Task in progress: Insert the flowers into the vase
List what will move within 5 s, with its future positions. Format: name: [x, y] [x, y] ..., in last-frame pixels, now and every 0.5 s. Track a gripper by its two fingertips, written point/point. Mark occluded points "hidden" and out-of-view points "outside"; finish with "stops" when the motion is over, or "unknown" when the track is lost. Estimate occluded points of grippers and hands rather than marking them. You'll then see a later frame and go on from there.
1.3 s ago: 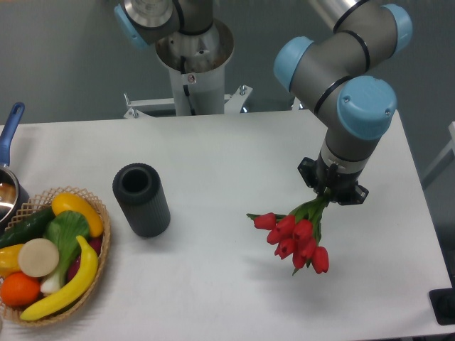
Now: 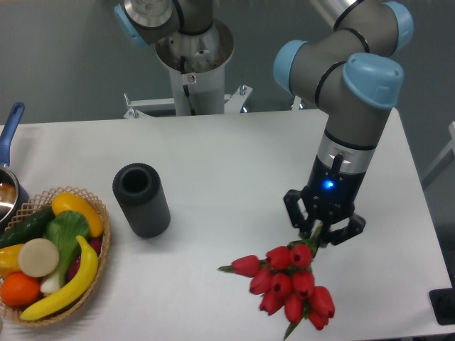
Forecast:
red tulip bouquet: [289, 281] [262, 266] [224, 219] [160, 152] [103, 109] [93, 127] [98, 142] [102, 157] [108, 172] [115, 173] [114, 170]
gripper: [310, 254]/[310, 254] [271, 258]/[271, 258] [234, 230]/[234, 230] [167, 161]/[166, 161] [110, 135]/[109, 134] [107, 151]/[106, 149] [113, 164]/[110, 160] [115, 176]/[110, 169] [123, 190]/[114, 175] [136, 196]/[113, 160] [157, 198]/[132, 164]

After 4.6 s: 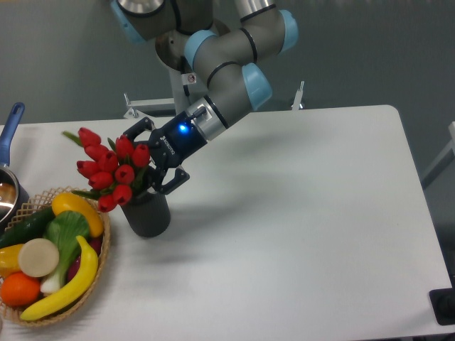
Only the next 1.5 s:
gripper: [137, 196]/[114, 159] [165, 199]/[138, 166] [235, 190]/[200, 165] [336, 189]/[295, 174]

